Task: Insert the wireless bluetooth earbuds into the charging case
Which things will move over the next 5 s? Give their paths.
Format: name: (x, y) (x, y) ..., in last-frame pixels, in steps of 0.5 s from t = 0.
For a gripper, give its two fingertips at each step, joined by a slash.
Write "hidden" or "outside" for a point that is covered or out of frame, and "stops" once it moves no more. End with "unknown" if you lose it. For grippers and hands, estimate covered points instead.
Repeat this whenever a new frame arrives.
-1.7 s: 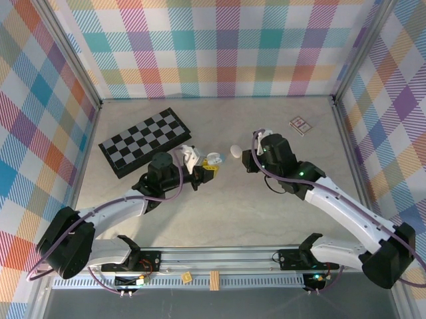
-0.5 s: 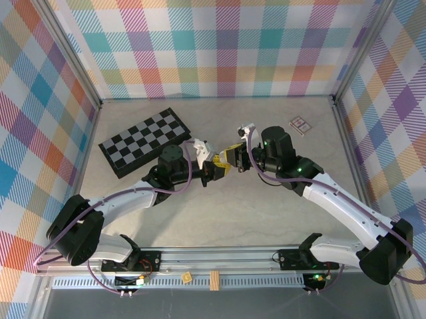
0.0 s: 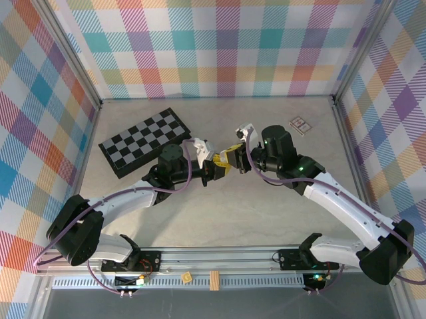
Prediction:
round white charging case: (226, 157) (226, 156) (226, 156) (226, 155) (225, 155) (225, 154) (225, 156) (225, 159) (224, 162) stops
robot's left gripper: (230, 162)/(231, 166) (230, 163)/(231, 167) (230, 163)/(231, 166) (230, 161)/(231, 165) (229, 160)/(230, 164) (229, 160)/(231, 164) (230, 161)/(231, 165) (229, 164)/(230, 168) (226, 167)/(227, 172) stops
robot's right gripper: (225, 154)/(227, 152) (225, 157)/(227, 155) (223, 163)/(228, 157) (232, 154)/(242, 147) (231, 158)/(242, 152) (227, 161)/(237, 154) (223, 162)/(234, 154) (229, 156)/(241, 147) (228, 145)/(243, 141) (224, 158)/(237, 152) (227, 159)/(239, 153)

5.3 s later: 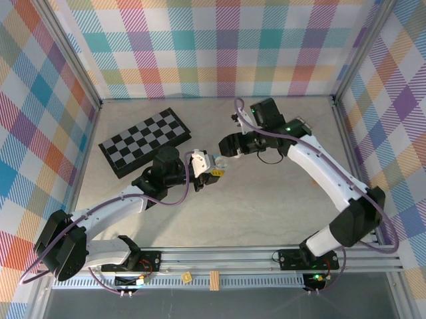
round white charging case: (221, 163) (222, 166) (224, 171) (224, 175) (223, 175) (230, 168) (244, 159) (248, 164) stops
robot's left gripper: (223, 167)/(224, 172) (222, 167)/(224, 171) (224, 172)/(225, 177) (225, 177)/(225, 182) (224, 177)/(225, 181) (219, 165)/(224, 186) (206, 161)/(219, 184) (207, 161)/(220, 183) (199, 156)/(215, 174) (147, 154)/(170, 158) (135, 164)/(157, 163)
robot's right gripper: (220, 150)/(234, 147) (227, 161)/(240, 154) (233, 183)/(238, 164) (226, 180)/(227, 168) (226, 178)/(226, 173) (231, 172)/(232, 168) (246, 159)/(249, 159) (248, 165)/(251, 166) (250, 161)/(262, 164) (269, 149)/(292, 147) (283, 156)/(305, 156)

